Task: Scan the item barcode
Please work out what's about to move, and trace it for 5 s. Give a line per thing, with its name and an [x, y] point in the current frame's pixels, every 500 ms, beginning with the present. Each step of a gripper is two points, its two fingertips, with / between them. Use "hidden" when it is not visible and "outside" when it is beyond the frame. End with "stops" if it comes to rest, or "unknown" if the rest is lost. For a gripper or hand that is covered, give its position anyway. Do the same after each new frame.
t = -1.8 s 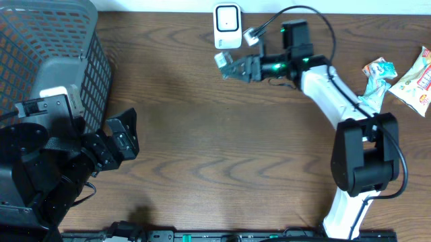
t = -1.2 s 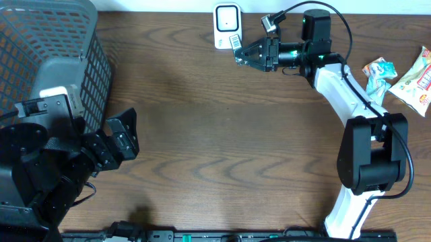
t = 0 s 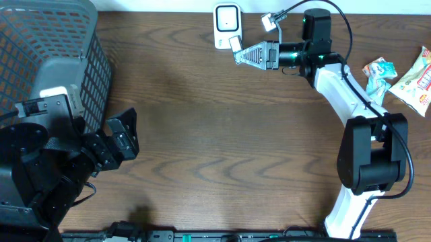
small dark green box with white round logo: [236, 48] [234, 49] [232, 50] [235, 74] [243, 97] [248, 105] [250, 105] hidden hidden hidden [256, 93]
robot's right gripper: [237, 56]/[238, 55] [234, 58]/[235, 57] [232, 59]/[233, 57] [227, 78]/[235, 79] [245, 104]/[260, 96] [247, 107]/[270, 100] [248, 90]/[248, 90] [243, 118]/[243, 118] [252, 112]/[252, 112] [253, 90]/[271, 94] [249, 83]/[276, 83]

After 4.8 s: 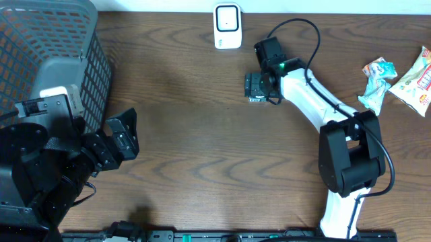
small dark green box with white round logo: [257, 93] [255, 93] [257, 93] [255, 85] [247, 57] [237, 21] [233, 17] [231, 19] [266, 27] [360, 41] [384, 63]
robot's right gripper: [249, 87]/[274, 89] [250, 91]/[273, 89] [253, 92]/[270, 90] [253, 91]/[270, 90] [241, 49]/[256, 48] outside outside [220, 3]/[235, 2] outside [368, 30]/[386, 37] [397, 54]/[430, 71]

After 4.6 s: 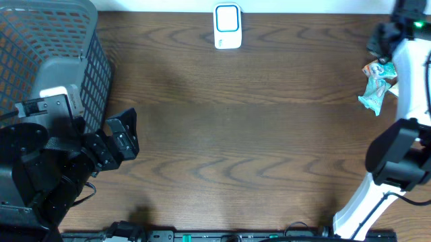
small dark green box with white round logo: [378, 44] [386, 68] [393, 91] hidden [395, 96] stops
robot's right gripper: [379, 42]/[397, 49] [395, 54]/[427, 71] [373, 33]/[406, 50] [312, 46]/[355, 48] [287, 119]/[326, 116] [287, 133]/[324, 135] [293, 142]/[331, 144] [298, 140]/[333, 142] [302, 146]/[337, 140] [301, 142]/[336, 135] [300, 139]/[336, 132]

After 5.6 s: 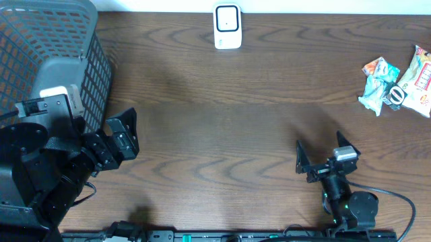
robot's right gripper: [298, 141]/[334, 133] [299, 141]/[335, 134] [298, 142]/[333, 134] [303, 140]/[340, 134] [308, 138]/[345, 135] stops

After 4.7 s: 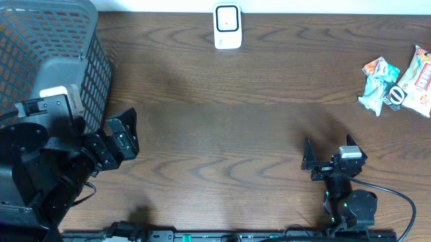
robot's left gripper: [86, 119]/[133, 112] [86, 119]/[133, 112] [84, 131]/[131, 124] [86, 153]/[132, 146] [88, 140]/[133, 133] [99, 135]/[140, 133] [98, 149]/[138, 147] [98, 137]/[138, 136] [101, 133]/[138, 132] [102, 129]/[138, 127] [104, 133]/[137, 127]

